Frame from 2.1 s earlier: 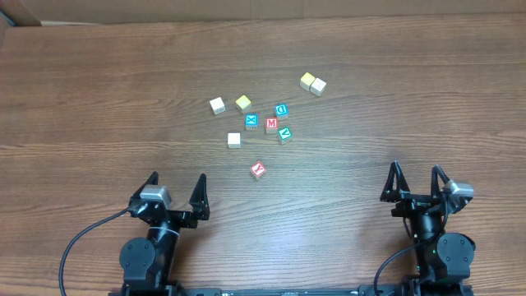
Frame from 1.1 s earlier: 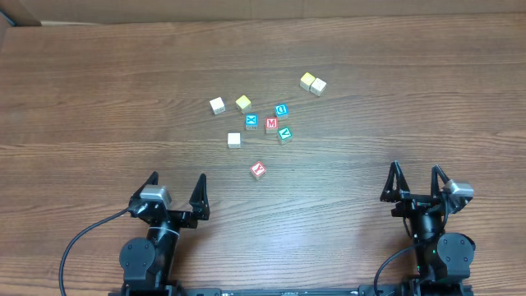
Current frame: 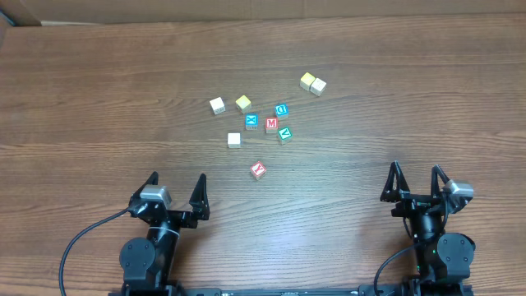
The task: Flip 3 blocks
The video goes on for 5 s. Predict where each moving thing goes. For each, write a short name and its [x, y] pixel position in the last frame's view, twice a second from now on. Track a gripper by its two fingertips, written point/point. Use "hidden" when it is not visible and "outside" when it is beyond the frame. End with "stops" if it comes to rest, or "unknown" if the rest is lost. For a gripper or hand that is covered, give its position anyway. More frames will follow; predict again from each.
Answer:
robot's left gripper: [160, 174]/[201, 176] [160, 174]/[201, 176] [160, 174]/[201, 176] [160, 174]/[201, 176] [164, 173]/[204, 177] [171, 165]/[210, 167] [180, 143]/[219, 136] [184, 152]/[222, 144] [186, 153]/[223, 144] [187, 150]/[223, 141] [192, 148]/[218, 142]
robot's right gripper: [395, 163]/[434, 168] [395, 163]/[434, 168] [394, 163]/[433, 167] [389, 155]/[427, 161] [351, 180]/[380, 196] [334, 192]/[366, 198] [328, 167]/[370, 170] [313, 148]/[353, 148] [277, 150]/[313, 142] [274, 141]/[300, 134] [282, 136]/[291, 134]

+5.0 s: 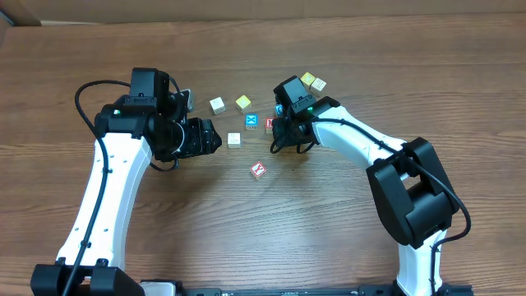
robot's left gripper: [191, 148]/[218, 142] [193, 148]/[216, 143] [201, 150]/[207, 149] [200, 152]/[208, 150] [199, 152]/[209, 149] [199, 152]/[209, 149] [186, 155]/[222, 146] [224, 146]/[241, 145] [236, 165]/[259, 170] [249, 165]/[268, 175] [260, 170]/[262, 171]
robot's right gripper: [281, 136]/[291, 134] [286, 136]/[295, 135] [303, 164]/[313, 164] [301, 202]/[311, 203] [304, 195]/[314, 196] [308, 202]/[318, 202] [304, 194]/[322, 195] [292, 149]/[337, 150] [334, 128]/[380, 138] [335, 139]/[381, 147] [333, 141]/[380, 149]

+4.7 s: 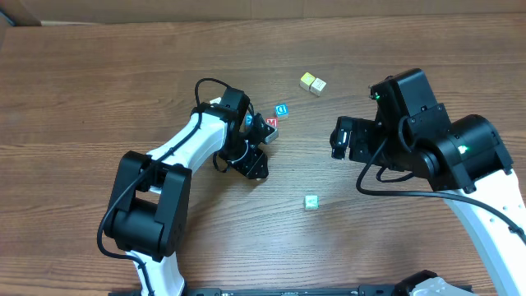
red Y letter block: [258, 170] [259, 172] [253, 173] [264, 185] [274, 196] [280, 202] hidden hidden hidden hidden hidden
robot's left gripper: [257, 168]/[265, 174] [260, 170]/[262, 170] [253, 171]/[255, 171] [265, 178]/[267, 179] [276, 192]/[278, 192] [285, 202]/[287, 202] [293, 202]/[295, 202] [297, 204]/[299, 204] [290, 203]/[304, 203] [287, 194]/[305, 193] [237, 169]/[265, 165]
robot's right gripper: [334, 140]/[381, 148] [333, 141]/[380, 149] [332, 138]/[379, 146] [340, 133]/[387, 141] [385, 120]/[430, 141] [386, 122]/[431, 143] [386, 126]/[431, 146] [386, 128]/[432, 149] [386, 130]/[432, 149] [386, 130]/[432, 149] [380, 133]/[425, 152]

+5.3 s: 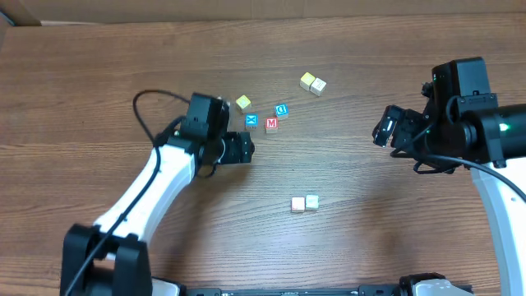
robot's left gripper: [222, 149]/[252, 148] [228, 140]/[254, 141] [228, 141]/[246, 142] [227, 143]/[246, 144] [226, 142]/[244, 143] [227, 145]/[243, 146] [228, 142]/[245, 142] [231, 134]/[243, 134] [227, 139]/[242, 139] stops

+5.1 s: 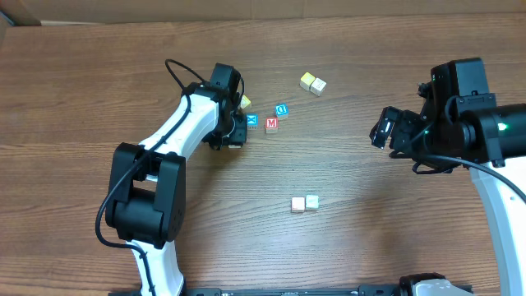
robot's left gripper: [229, 141]/[241, 141] [234, 142]/[236, 142] [233, 138]/[235, 138] [231, 139]/[234, 139] [265, 161]/[269, 162] [265, 190]/[268, 191] [275, 205]/[278, 206] [277, 205]/[282, 205] [274, 204]/[285, 205] [271, 199]/[286, 200] [233, 185]/[255, 186]
robot's right gripper: [373, 136]/[417, 153] [373, 136]/[417, 153] [373, 136]/[417, 153] [373, 135]/[417, 152] [373, 137]/[417, 154] [373, 137]/[417, 154] [373, 139]/[417, 156] [373, 139]/[418, 156] [373, 140]/[418, 156] [373, 140]/[418, 156] [384, 139]/[406, 147]

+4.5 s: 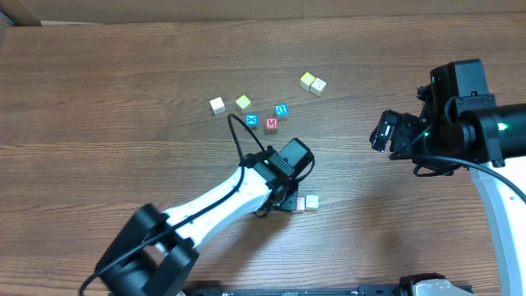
robot's left gripper: [271, 199]/[286, 200] [233, 185]/[255, 186] [240, 203]/[249, 204] [249, 199]/[251, 200] [257, 204]/[257, 204] [264, 207]/[265, 207] [268, 205]/[268, 205] [275, 208]/[275, 208] [270, 207]/[270, 208] [268, 219]/[268, 219] [281, 228]/[281, 228]
robot's right gripper: [373, 140]/[418, 156] [384, 139]/[406, 147] [385, 165]/[385, 165] [366, 196]/[366, 196] [344, 202]/[344, 202] stops

